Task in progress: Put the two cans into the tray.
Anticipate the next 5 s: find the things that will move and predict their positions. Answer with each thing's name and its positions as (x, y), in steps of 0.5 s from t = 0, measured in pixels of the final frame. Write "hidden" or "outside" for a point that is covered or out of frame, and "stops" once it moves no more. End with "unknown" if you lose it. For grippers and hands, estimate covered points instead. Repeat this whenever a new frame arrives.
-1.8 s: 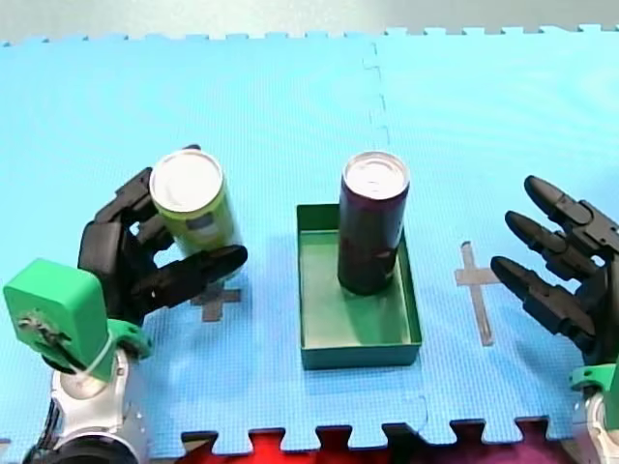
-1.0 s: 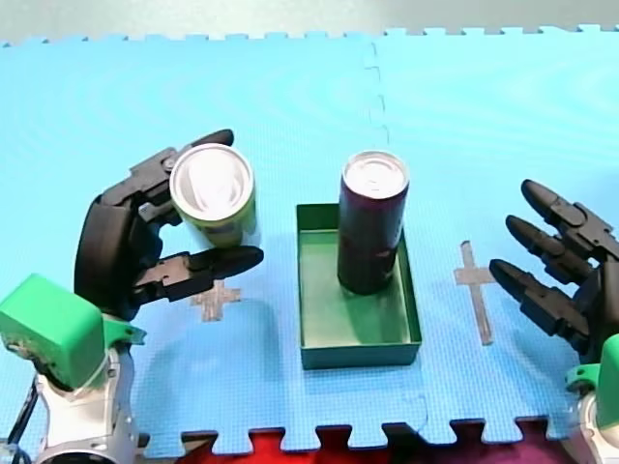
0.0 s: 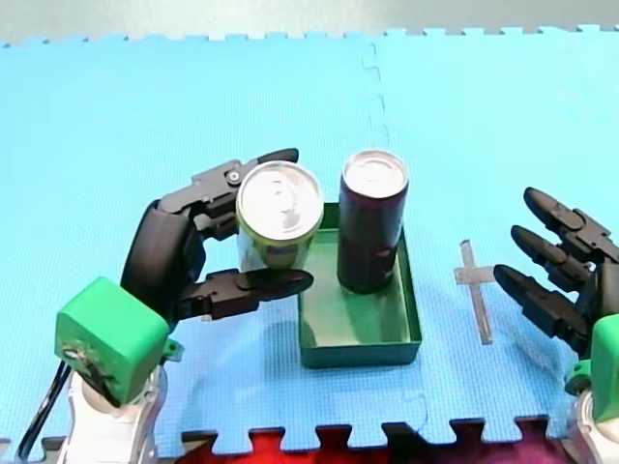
green can: (279, 221) (297, 224) (311, 224) (318, 219) (324, 220) (335, 239) (330, 268) (327, 277) stops
dark purple can: (371, 222) (371, 222) (371, 222) (370, 220) (374, 221) (382, 224) (380, 233) stops
robot's left hand: (305, 229) (326, 238) (335, 236) (343, 232) (350, 230) (363, 246) (358, 292) (360, 294) (360, 293) (358, 297) (353, 292)
robot's right hand: (495, 246) (496, 246) (496, 246) (497, 243) (502, 241) (509, 241) stops

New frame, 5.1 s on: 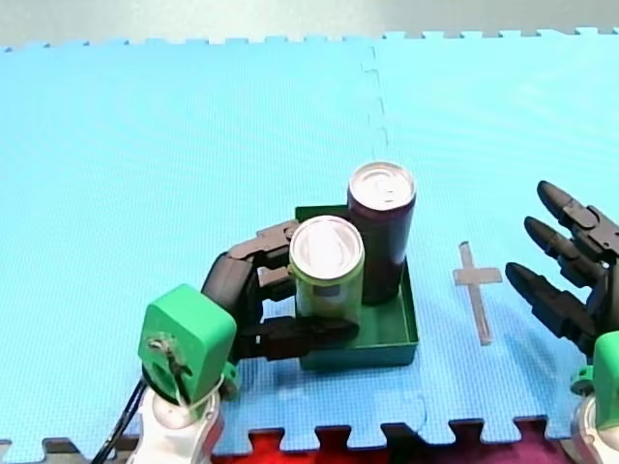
green can: (327, 279) (327, 281) (336, 288) (339, 289) (339, 288) (322, 285) (324, 281) (327, 280) stops
robot's left hand: (353, 292) (354, 295) (355, 319) (348, 319) (346, 317) (318, 300) (311, 295) (310, 295) (294, 283) (258, 273) (212, 240)

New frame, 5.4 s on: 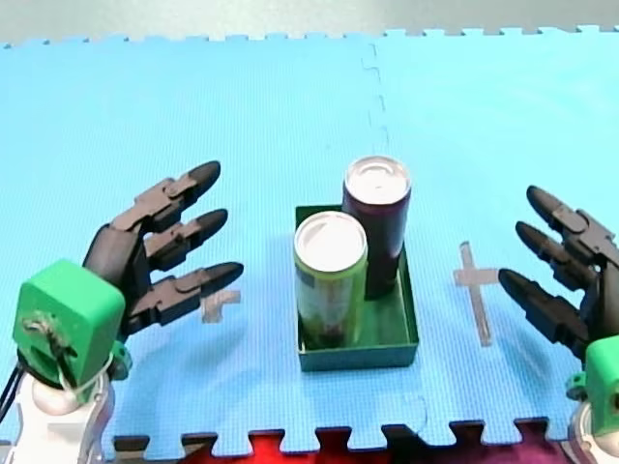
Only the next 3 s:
robot's left hand: (235, 242) (255, 236) (251, 236) (213, 235) (205, 236) (217, 241) (220, 242)

